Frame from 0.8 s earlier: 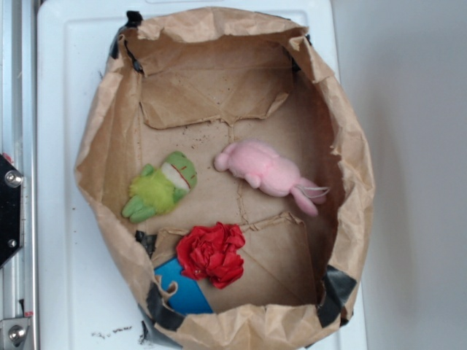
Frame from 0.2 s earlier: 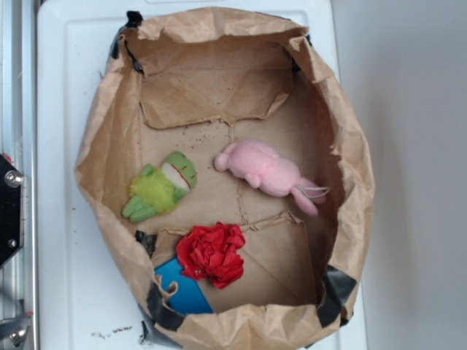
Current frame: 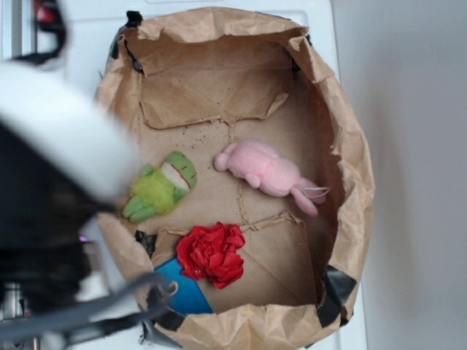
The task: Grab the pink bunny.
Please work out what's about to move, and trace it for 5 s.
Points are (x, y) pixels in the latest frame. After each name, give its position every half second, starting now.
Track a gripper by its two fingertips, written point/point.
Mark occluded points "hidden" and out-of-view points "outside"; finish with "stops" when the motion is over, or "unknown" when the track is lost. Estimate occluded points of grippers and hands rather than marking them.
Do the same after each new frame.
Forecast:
pink plush bunny: (267, 171) (267, 171) (267, 171) (267, 171) (267, 171) (267, 171) (267, 171) (265, 188) (264, 198) stops
black robot gripper: outside (244, 244)/(255, 102) (197, 222)/(216, 100) (174, 211)/(196, 98) (211, 212)/(246, 108) (237, 210)/(275, 117) (250, 204)/(281, 124) (225, 203)/(267, 113) (224, 192)/(277, 89) (227, 188)/(280, 81) (210, 198)/(255, 95)

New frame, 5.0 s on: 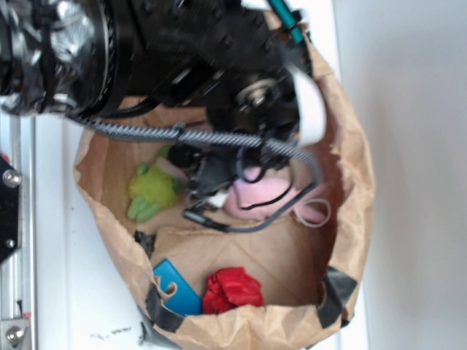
black robot gripper: (210, 198)/(255, 95) (208, 211)/(254, 108) (205, 224)/(253, 122) (203, 237)/(252, 136) (201, 245)/(252, 146) (201, 253)/(251, 155) (206, 255)/(250, 159) (229, 255)/(268, 160) (248, 253)/(281, 158) (262, 246)/(289, 157) (244, 237)/(269, 165)

